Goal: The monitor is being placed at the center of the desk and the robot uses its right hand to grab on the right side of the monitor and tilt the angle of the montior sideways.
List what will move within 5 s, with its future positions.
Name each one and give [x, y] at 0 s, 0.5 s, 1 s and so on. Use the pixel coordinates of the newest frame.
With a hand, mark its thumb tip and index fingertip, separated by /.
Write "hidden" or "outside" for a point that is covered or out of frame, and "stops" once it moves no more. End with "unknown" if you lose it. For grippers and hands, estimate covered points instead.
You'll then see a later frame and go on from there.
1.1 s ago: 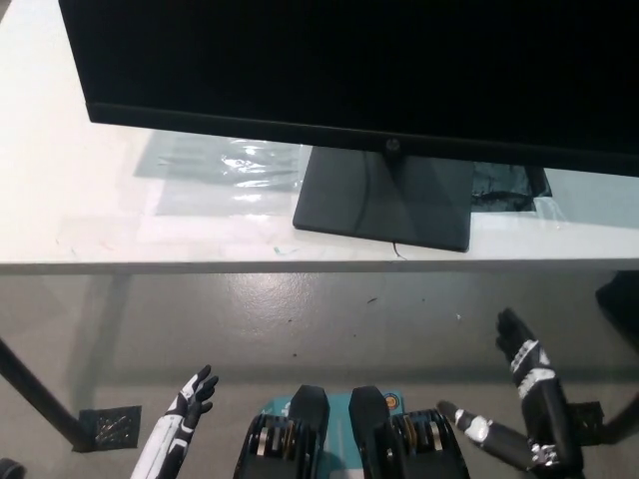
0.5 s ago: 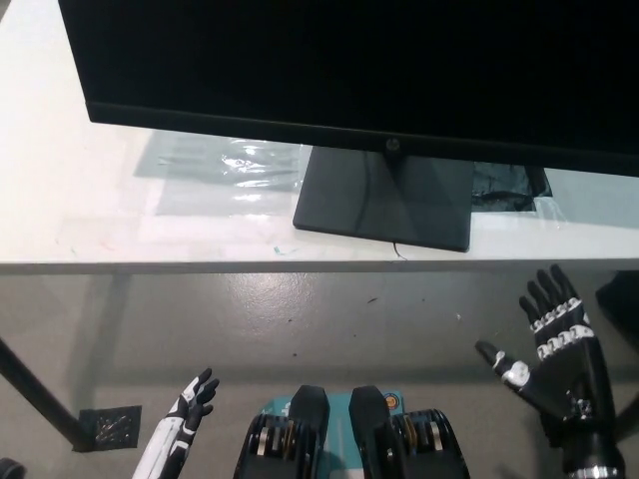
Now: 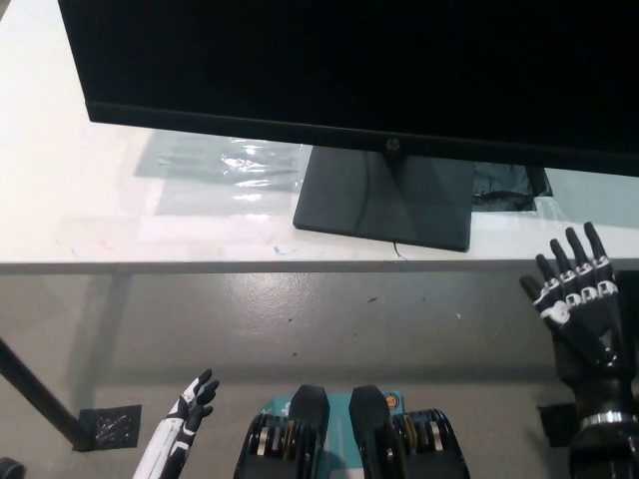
left robot hand: [198, 380]/[210, 371] [199, 384]/[211, 375] [203, 384]/[215, 375] [205, 382]/[217, 372] [205, 372]/[217, 362] [203, 370]/[215, 360] [203, 370]/[215, 361] [203, 370]/[215, 361] [202, 370]/[214, 360] [199, 368]/[211, 358] [197, 365]/[209, 355]
right robot hand: [524, 279]/[588, 225] [573, 239]/[603, 206] [580, 188]/[587, 168] [569, 180]/[570, 168] [538, 214]/[536, 203] [538, 213]/[535, 202] [595, 157]/[578, 151] [587, 135]/[572, 146] [573, 132]/[557, 145] [568, 126]/[549, 138] [569, 112]/[546, 125]

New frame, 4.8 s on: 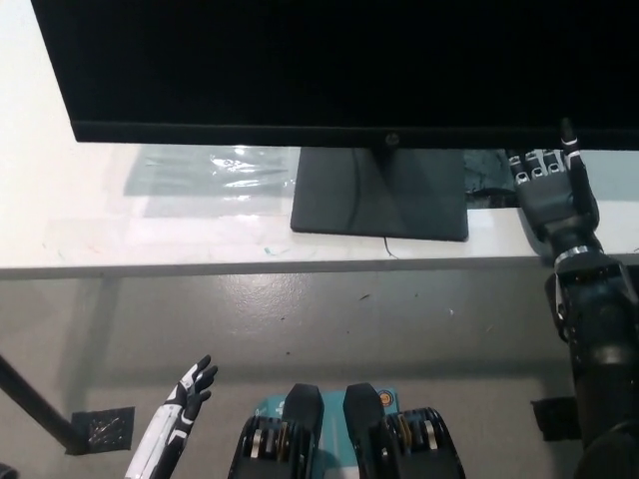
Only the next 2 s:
black computer monitor: [364, 83] [371, 79] [373, 79] [378, 80] [378, 80]
right robot hand: [566, 121]/[546, 132] [573, 99]/[545, 114] [574, 119]/[551, 129] [570, 241]/[573, 213] [578, 384]/[602, 298]

